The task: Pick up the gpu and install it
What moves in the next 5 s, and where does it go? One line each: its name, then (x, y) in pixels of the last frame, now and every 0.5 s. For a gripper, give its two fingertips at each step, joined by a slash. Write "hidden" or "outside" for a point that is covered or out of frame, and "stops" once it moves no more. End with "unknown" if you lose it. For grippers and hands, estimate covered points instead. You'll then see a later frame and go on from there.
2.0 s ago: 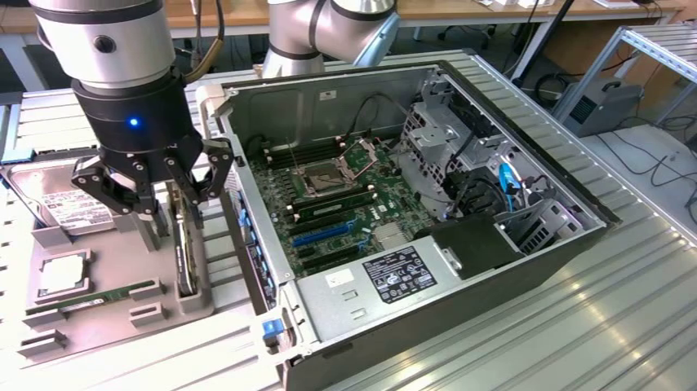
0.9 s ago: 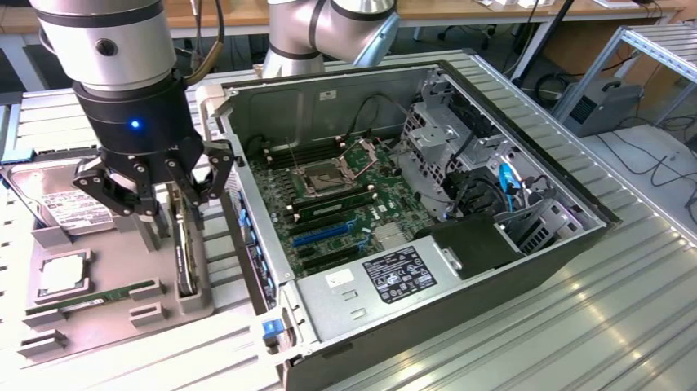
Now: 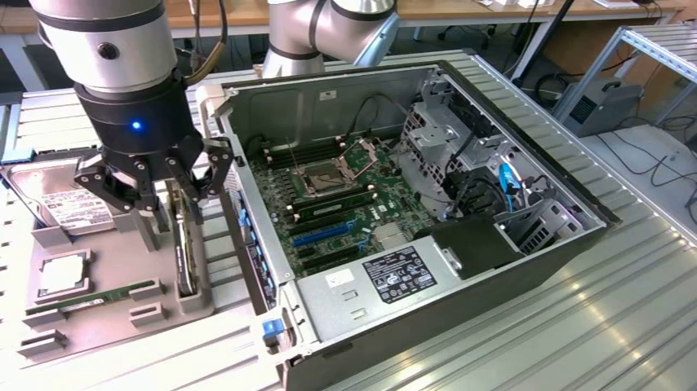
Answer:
gripper: (198, 217)/(166, 223) (196, 209)/(165, 215) (196, 209)/(165, 215) (196, 211)/(166, 217) (197, 214)/(167, 220) (197, 215)/(167, 221) (194, 219)/(165, 225) (193, 229)/(165, 235) (194, 231)/(167, 236) stops

